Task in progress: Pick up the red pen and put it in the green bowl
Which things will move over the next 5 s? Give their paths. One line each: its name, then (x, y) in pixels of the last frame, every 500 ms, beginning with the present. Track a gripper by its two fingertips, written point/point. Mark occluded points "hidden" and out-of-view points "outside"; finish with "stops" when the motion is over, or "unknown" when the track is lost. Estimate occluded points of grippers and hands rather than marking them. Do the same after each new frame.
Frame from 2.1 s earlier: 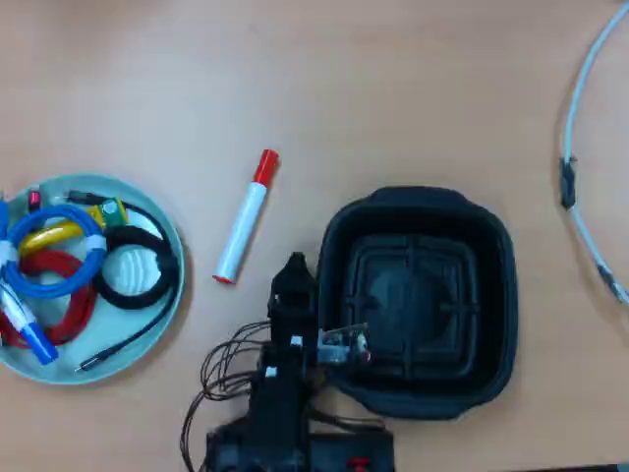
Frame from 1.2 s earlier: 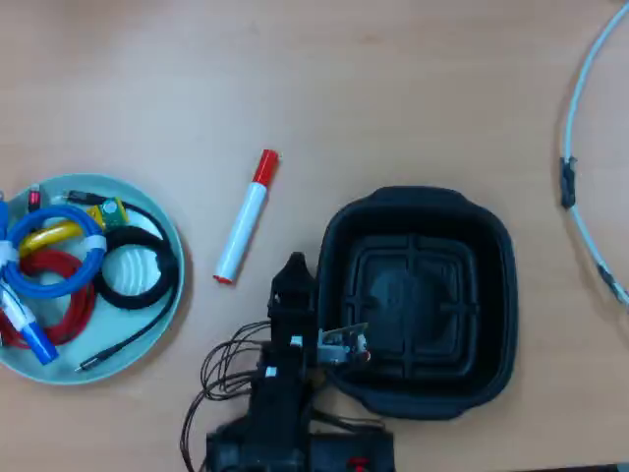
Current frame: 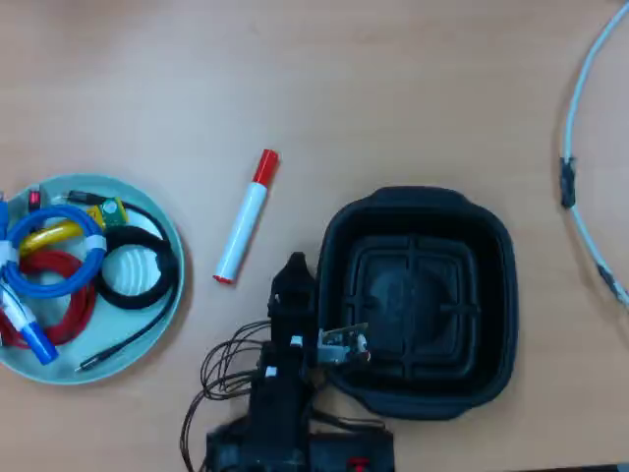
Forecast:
white marker pen with red cap: (246, 216) (246, 216) (246, 216) (246, 216) (246, 216) (246, 216) (246, 216) (248, 219) (250, 222) (208, 233) (156, 247)
gripper: (294, 279)/(289, 303) (295, 257)/(291, 280) (264, 222)/(272, 250) (231, 183)/(252, 207) (217, 215)/(243, 228) (218, 229)/(243, 240) (213, 223)/(239, 234) (231, 233)/(234, 235) (232, 233)/(234, 236) (216, 224)/(218, 228) (157, 232)/(160, 235)

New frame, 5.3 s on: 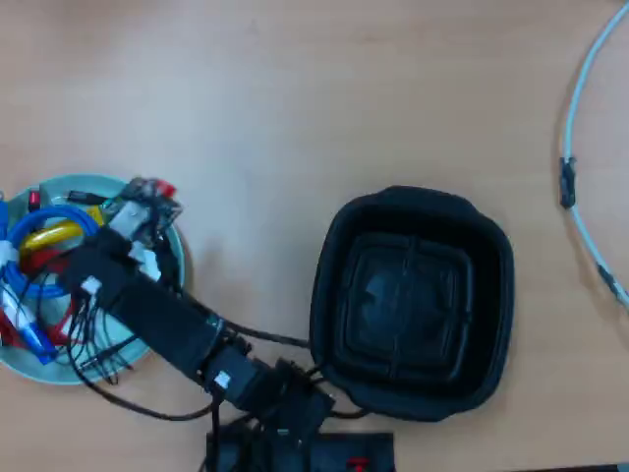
white marker pen with red cap: (124, 255) (111, 259) (98, 264) (88, 267) (89, 269) (91, 270) (98, 270) (102, 270) stops
gripper: (108, 269)/(112, 271) (70, 280)/(75, 282) (51, 269)/(56, 270) (68, 275)/(72, 277) (69, 276)/(73, 278) (67, 277)/(77, 281) (57, 273)/(86, 286) (54, 272)/(89, 288) (78, 268)/(113, 286) (149, 207)/(170, 237) (233, 218)/(240, 252)

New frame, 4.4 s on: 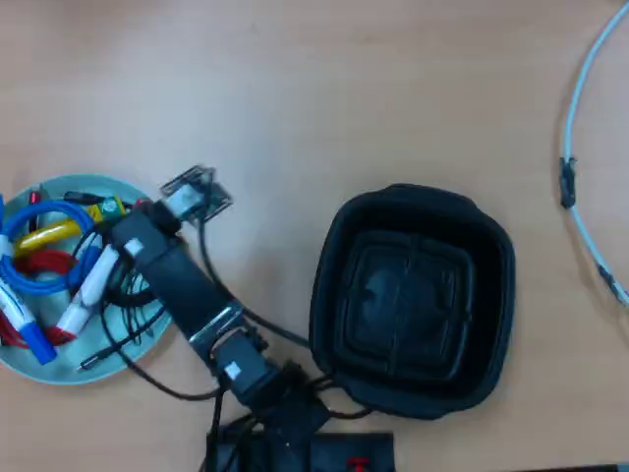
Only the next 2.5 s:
gripper: (130, 220)/(155, 247) (226, 217)/(234, 251) (253, 250)/(257, 284) (271, 272)/(271, 303) (276, 275)/(275, 303) (277, 275)/(276, 303)

